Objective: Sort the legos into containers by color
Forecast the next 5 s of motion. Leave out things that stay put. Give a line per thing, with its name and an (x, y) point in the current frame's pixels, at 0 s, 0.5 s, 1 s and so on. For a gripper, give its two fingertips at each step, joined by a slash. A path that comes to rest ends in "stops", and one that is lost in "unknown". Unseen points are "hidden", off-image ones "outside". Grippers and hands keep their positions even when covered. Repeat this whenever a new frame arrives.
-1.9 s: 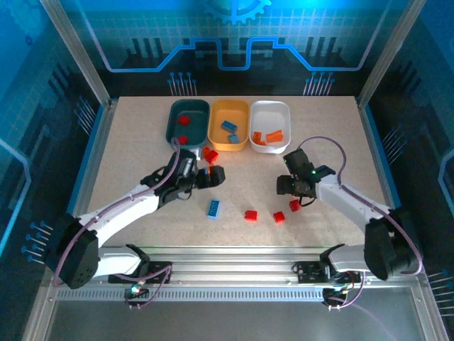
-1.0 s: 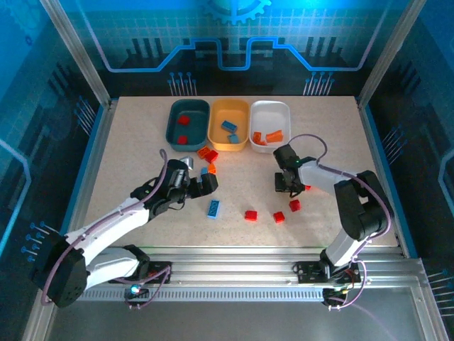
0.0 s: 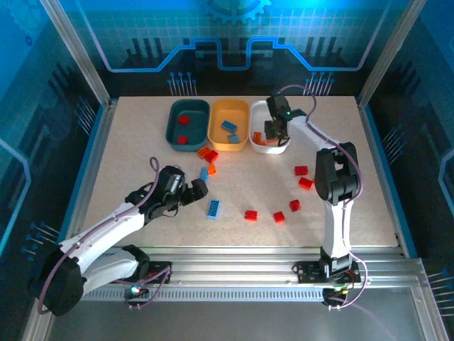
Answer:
robot's left gripper: (182, 198)/(203, 188) (180, 196)/(201, 185) (184, 189)/(204, 178) (187, 185)/(206, 175) (191, 201)/(213, 193) (189, 201)/(211, 193) (182, 201)/(204, 194) (165, 198)/(185, 184) (168, 200)/(187, 186) (170, 200)/(189, 187) (172, 198)/(191, 185)
robot's right gripper: (271, 134)/(279, 133) (267, 123)/(281, 124) (263, 127)/(281, 126) (253, 196)/(271, 189) (244, 216)/(264, 213) (245, 217)/(261, 217) (246, 212)/(256, 211) (213, 167)/(221, 164) (193, 142)/(200, 138) (190, 134)/(197, 131) (190, 134)/(207, 125)

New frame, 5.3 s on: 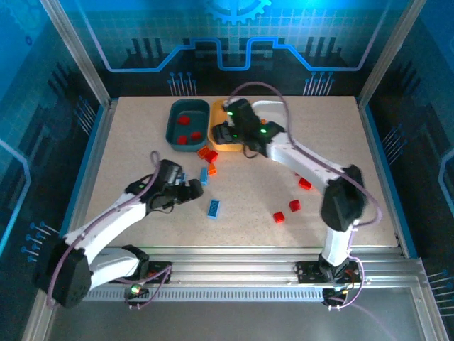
long blue lego brick: (214, 208) (214, 208) (214, 207) (226, 170) (234, 136) (236, 130) stops
robot's left gripper: (177, 198)/(198, 190) (202, 209)/(221, 211) (212, 204)/(219, 205) (228, 163)/(236, 164) (229, 128)/(237, 127) (222, 124)/(243, 121) (175, 162)/(199, 153) (161, 197)/(178, 189) (165, 197)/(173, 194) (180, 176)/(187, 173) (219, 127)/(227, 125)
robot's right gripper: (218, 132)/(237, 126) (272, 184)/(293, 183) (275, 182)/(297, 182) (285, 179)/(307, 182) (289, 179)/(310, 183) (288, 179)/(310, 183) (285, 180)/(307, 184) stops

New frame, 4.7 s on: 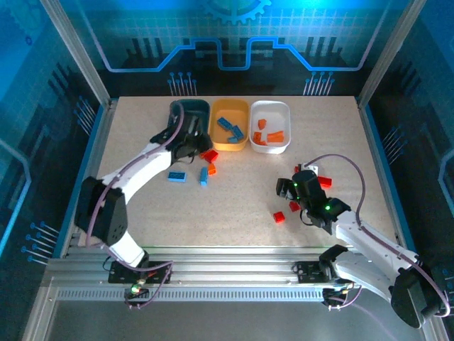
small blue lego brick: hidden (231, 133) (226, 133) (221, 133) stops
long blue lego brick: (204, 176) (204, 176) (204, 176) (204, 176) (201, 174) (198, 171) (196, 170) stops
robot's left gripper: (200, 146)/(207, 143) (222, 126)/(232, 123) (211, 132)/(232, 125) (169, 197)/(189, 186) (160, 201)/(180, 189) (159, 204)/(179, 191) (158, 204)/(179, 191) (159, 205)/(179, 192) (159, 203)/(180, 191) (161, 202)/(181, 191) (180, 203)/(201, 194)
robot's right gripper: (283, 181)/(304, 185) (284, 181)/(305, 184) (280, 183)/(301, 185) (224, 178)/(244, 173) (211, 182)/(230, 175) (209, 174)/(223, 169) (216, 174)/(223, 171) (208, 169)/(222, 163) (215, 167)/(222, 164) (222, 162)/(228, 160) (264, 129)/(271, 128)

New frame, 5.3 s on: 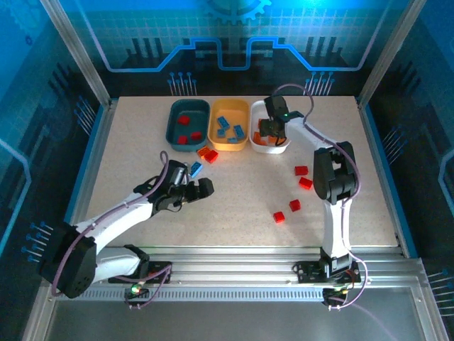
red lego brick: (279, 217) (279, 217) (279, 217) (279, 217) (277, 215) hidden hidden (195, 141) stops
robot's left gripper: (190, 196)/(210, 189) (162, 185)/(182, 173) (166, 200)/(185, 187) (172, 199)/(190, 186) (169, 199)/(188, 186) (165, 204)/(182, 188) (165, 204)/(181, 188) (167, 204)/(182, 188) (164, 194)/(178, 175) (173, 181)/(180, 160) (175, 190)/(179, 171)
robot's right gripper: (266, 130)/(282, 129) (268, 155)/(287, 155) (275, 202)/(294, 201) (275, 217)/(286, 216) (265, 203)/(273, 202) (211, 152)/(217, 150) (189, 138)/(195, 136) (186, 132)/(200, 126) (209, 137)/(226, 131) (249, 166)/(267, 162) (263, 172)/(283, 169)

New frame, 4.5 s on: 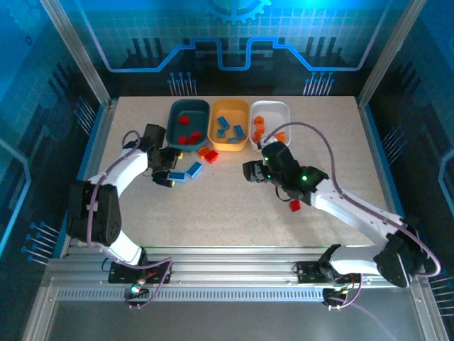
long blue lego brick: (177, 176) (177, 178) (177, 179) (185, 165) (204, 148) (225, 131) (234, 124) (234, 124) (234, 124) (234, 124) hidden
robot's left gripper: (173, 181)/(180, 160) (175, 190)/(179, 171) (175, 184)/(177, 176) (178, 174)/(181, 167) (216, 125)/(221, 119) (224, 119)/(236, 108) (197, 150)/(217, 147) (183, 168)/(201, 171) (187, 168)/(200, 170) (193, 171)/(200, 172) (222, 134)/(229, 134)
robot's right gripper: (248, 166)/(267, 162) (263, 172)/(283, 168) (265, 171)/(284, 169) (265, 171)/(284, 169) (266, 171)/(285, 169) (267, 170)/(286, 169) stops

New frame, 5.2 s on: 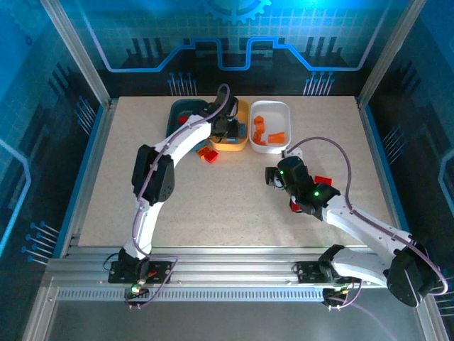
red lego brick: (211, 156) (211, 156) hidden (213, 158) (217, 172) (218, 173) (219, 173) hidden (189, 131) stops
robot's left gripper: (228, 133)/(235, 133) (216, 135)/(234, 135) (209, 156)/(223, 158) (212, 155)/(223, 158) (219, 171)/(230, 173) (215, 167)/(230, 171) (216, 169)/(223, 172) (208, 147)/(216, 149) (183, 122)/(191, 120) (191, 138)/(209, 138) (203, 155)/(219, 160)

